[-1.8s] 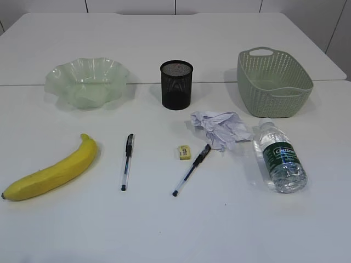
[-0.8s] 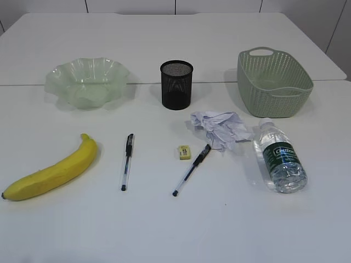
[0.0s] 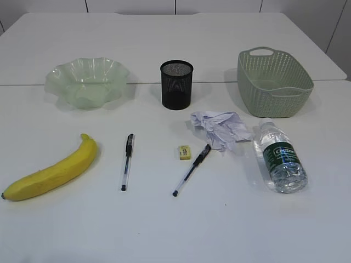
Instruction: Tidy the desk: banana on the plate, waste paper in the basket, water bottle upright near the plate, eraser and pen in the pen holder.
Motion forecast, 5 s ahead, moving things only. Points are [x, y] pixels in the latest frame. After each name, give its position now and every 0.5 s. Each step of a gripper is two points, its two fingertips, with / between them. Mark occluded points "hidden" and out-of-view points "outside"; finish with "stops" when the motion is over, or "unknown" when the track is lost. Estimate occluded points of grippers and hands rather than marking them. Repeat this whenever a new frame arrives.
robot's left gripper: outside outside outside outside outside outside outside [17, 118]/[39, 125] [51, 133]/[69, 140] [59, 149]/[77, 159] [61, 155]/[79, 165]
robot's right gripper: outside outside outside outside outside outside [349, 131]/outside [343, 129]/outside stops

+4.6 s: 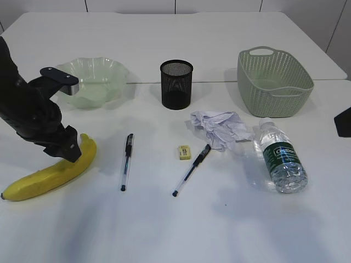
yellow banana: [55, 174] [55, 174] [55, 174] [54, 177] [52, 181] [56, 130] [61, 80] [69, 63] [77, 58] [86, 52] [87, 59]
robot's left gripper: [58, 145]/[77, 156] [62, 159]/[80, 169] [64, 164]/[82, 175] [68, 167]/[77, 173] [64, 173]/[73, 178] [63, 126]/[72, 131] [71, 66]/[81, 72] [77, 64]/[87, 70] [87, 58]/[97, 64] [91, 48]/[101, 53] [98, 44]/[108, 49]
robot's right gripper: [343, 130]/outside [344, 131]/outside [344, 131]/outside [344, 131]/outside [344, 131]/outside [344, 131]/outside [344, 131]/outside [344, 131]/outside [345, 134]/outside [347, 141]/outside [349, 148]/outside

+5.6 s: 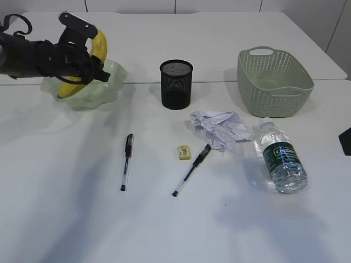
yellow banana: [87, 67] [89, 75] [89, 78] [98, 84] stops
pale green wavy plate: [84, 83] [81, 85] [79, 86] stops
robot's left gripper: [93, 60]/[102, 65] [95, 69]/[104, 73] [94, 71]/[105, 76] [90, 67]/[106, 75] [84, 59]/[101, 68] [75, 76]/[93, 82] [63, 94]/[83, 98] [50, 99]/[72, 102] [24, 118]/[49, 121] outside/[26, 169] outside
robot's right gripper: [349, 148]/outside [349, 148]/outside [350, 149]/outside [350, 150]/outside [350, 150]/outside [350, 150]/outside [350, 151]/outside [350, 151]/outside [347, 145]/outside [333, 135]/outside [291, 139]/[316, 133]

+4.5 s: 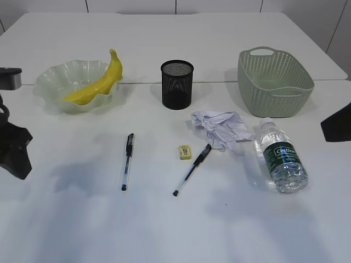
crumpled white paper: [222, 129] [222, 129] [222, 129] [222, 129] [222, 129] [222, 129] [222, 129] [221, 129] [221, 129] [219, 128] [215, 124]
robot's left gripper: outside/[25, 171] outside outside outside outside outside outside stops
robot's right gripper: [331, 135]/outside [290, 140]/[315, 134] [274, 134]/[297, 125] [248, 131]/[266, 120] [239, 140]/[254, 129] [227, 141]/[242, 126] [223, 142]/[239, 130] [221, 145]/[236, 133] [228, 143]/[235, 137] [230, 142]/[230, 142] [230, 132]/[230, 132]

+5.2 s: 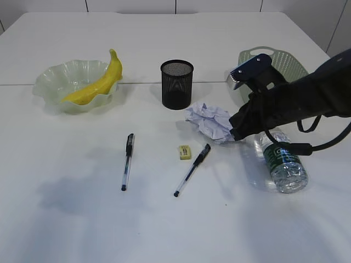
crumpled white paper: [213, 123] [222, 105] [231, 92] [246, 80] [264, 72] [280, 55] [269, 51] [269, 63] [270, 75] [270, 80] [270, 80]
robot's right gripper: [231, 125]/[231, 125] [242, 98]/[242, 98] [251, 86]/[251, 86] [264, 69]/[264, 69] [291, 57]/[291, 57] [310, 41]/[310, 41] [292, 38]/[292, 38] [295, 44]/[295, 44] [297, 45]/[302, 41] [288, 55]/[306, 47] [274, 55]/[292, 47]

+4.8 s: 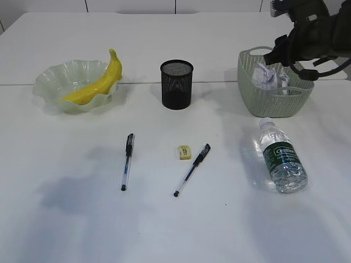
robot's left gripper: outside outside outside outside outside outside/[1, 179] outside/[2, 179] outside/[2, 177] outside/[3, 176] stops
robot's right gripper: [276, 52]/[293, 44] [271, 59]/[289, 50] [229, 85]/[242, 75] [252, 138]/[264, 132] [294, 172]/[312, 168] [315, 166]/[335, 161] [294, 164]/[311, 160] [244, 164]/[260, 153] [227, 142]/[243, 133] [212, 141]/[228, 131] [256, 124]/[277, 114]

